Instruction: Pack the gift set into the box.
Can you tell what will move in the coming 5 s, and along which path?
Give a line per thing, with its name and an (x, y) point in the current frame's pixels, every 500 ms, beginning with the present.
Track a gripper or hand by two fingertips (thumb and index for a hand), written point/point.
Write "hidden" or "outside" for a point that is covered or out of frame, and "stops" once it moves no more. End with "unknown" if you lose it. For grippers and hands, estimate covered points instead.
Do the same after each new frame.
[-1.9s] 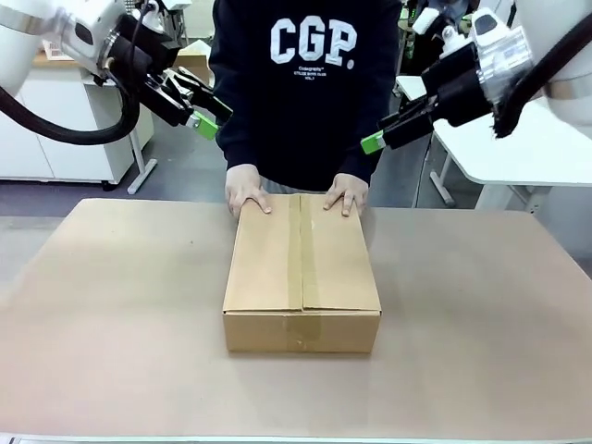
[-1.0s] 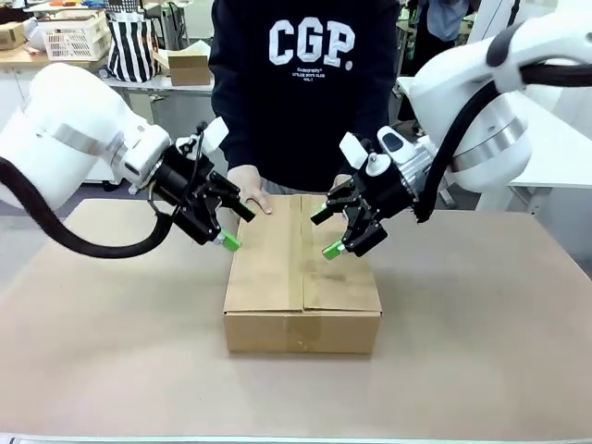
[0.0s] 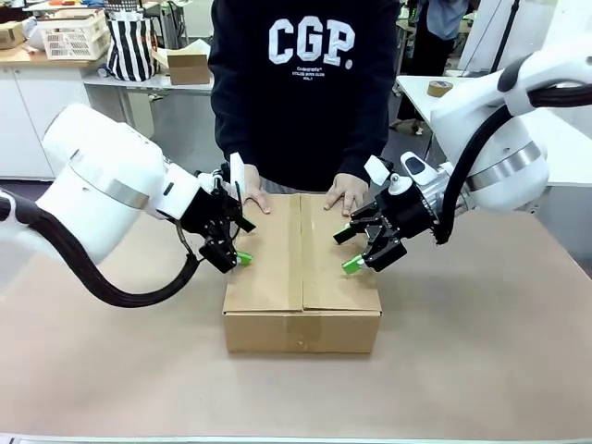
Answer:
brown packing tape roll: (440, 89) (440, 89) (440, 89) (440, 89) (440, 89) (440, 89) (440, 89) (440, 89) (440, 89) (440, 89) (402, 92)
hand on the left: (268, 212)/(237, 216) (268, 212)/(237, 216) (268, 212)/(237, 216) (268, 212)/(237, 216) (268, 212)/(237, 216) (268, 212)/(237, 216) (281, 207)/(255, 213) (302, 198)/(285, 207) (319, 191)/(309, 202) outside outside
hand on the right: (326, 207)/(346, 215) (326, 207)/(346, 215) (326, 207)/(346, 215) (326, 208)/(346, 215) (326, 207)/(346, 215) (326, 207)/(346, 215) (338, 192)/(352, 200) (359, 168)/(363, 177) (385, 138)/(384, 146) (431, 89)/(445, 85) (397, 84)/(401, 92)
robot's left gripper: (254, 265)/(256, 230) (268, 274)/(272, 241) stops

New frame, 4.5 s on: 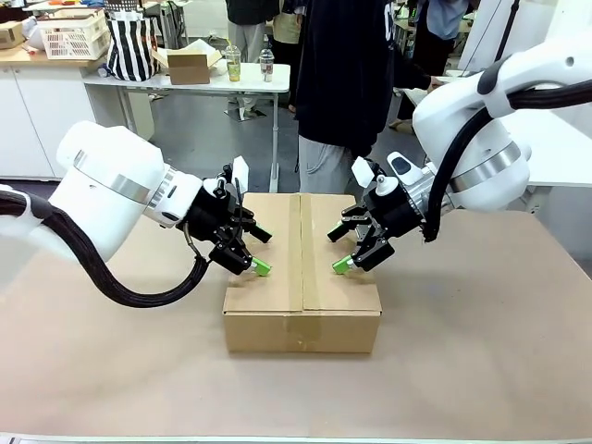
brown packing tape roll: (440, 89) (402, 92) (363, 95) (335, 105) (320, 126) (308, 136) (305, 145) (306, 155) (307, 165) (307, 173) (307, 172)
hand on the left: outside outside outside (333, 79)/(333, 98) (321, 100)/(319, 113) (319, 114)/(311, 138) (316, 195)/(313, 220) (313, 271)/(313, 292) (312, 311)/(310, 333) (311, 348)/(306, 369) (317, 297)/(312, 323)
hand on the right: (431, 89)/(445, 85) (397, 84)/(401, 92) (363, 79)/(357, 99) (336, 82)/(330, 107) (321, 97)/(327, 119) (314, 105)/(321, 129) (309, 116)/(317, 139) (307, 129)/(317, 149) (307, 140)/(317, 159) (308, 150)/(317, 167) (307, 152)/(317, 170)

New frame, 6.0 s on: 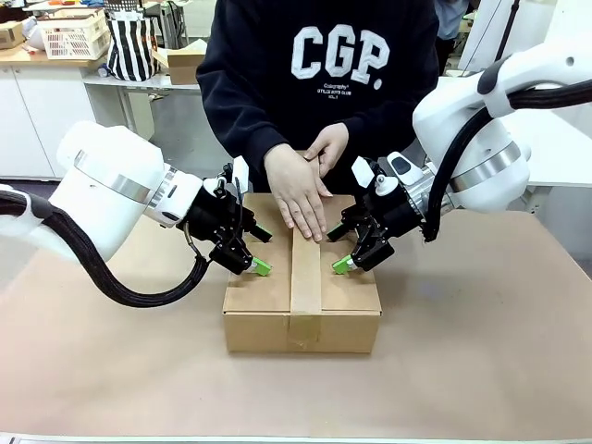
brown packing tape roll: (306, 171) (303, 162) (303, 161) (302, 163) (298, 161) (317, 162) (345, 168) (362, 190) (355, 198) (351, 195) (358, 196)
hand on the left: (330, 195)/(325, 232) (326, 189)/(318, 223) (325, 190)/(318, 222) (323, 197)/(316, 225) (318, 203)/(315, 226) (312, 200)/(314, 218) (309, 198)/(315, 212) outside outside outside outside
hand on the right: (305, 157)/(316, 176) (302, 150)/(313, 168) (302, 152)/(312, 168) (300, 157)/(308, 168) (296, 153)/(289, 151) (316, 151)/(303, 147) (346, 154)/(331, 153) outside outside (353, 189)/(352, 199) (356, 191)/(358, 201)

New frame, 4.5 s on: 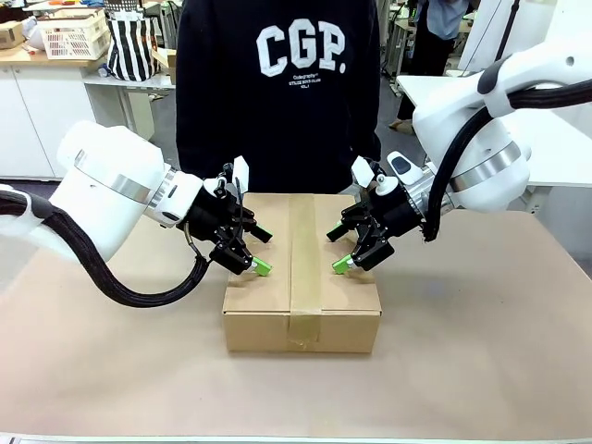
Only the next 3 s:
brown packing tape roll: (351, 195) (358, 196) (368, 200) (380, 203) (385, 205) (382, 205) (379, 204)
hand on the right: (353, 189)/(352, 199) (356, 191)/(358, 201) (363, 195)/(367, 204) (379, 201)/(385, 210) (385, 204)/(391, 212) (382, 204)/(389, 212) (380, 204)/(386, 212)
robot's left gripper: (269, 272)/(272, 240) (269, 272)/(272, 240) (270, 271)/(273, 240) (272, 215)/(274, 208) (177, 167)/(183, 196) (107, 124)/(121, 158) (128, 139)/(139, 171)
robot's right gripper: (328, 242)/(334, 269) (328, 242)/(334, 269) (327, 242)/(334, 269) (364, 225)/(372, 221) (463, 205)/(480, 176) (496, 206)/(511, 175) (490, 209)/(506, 179)

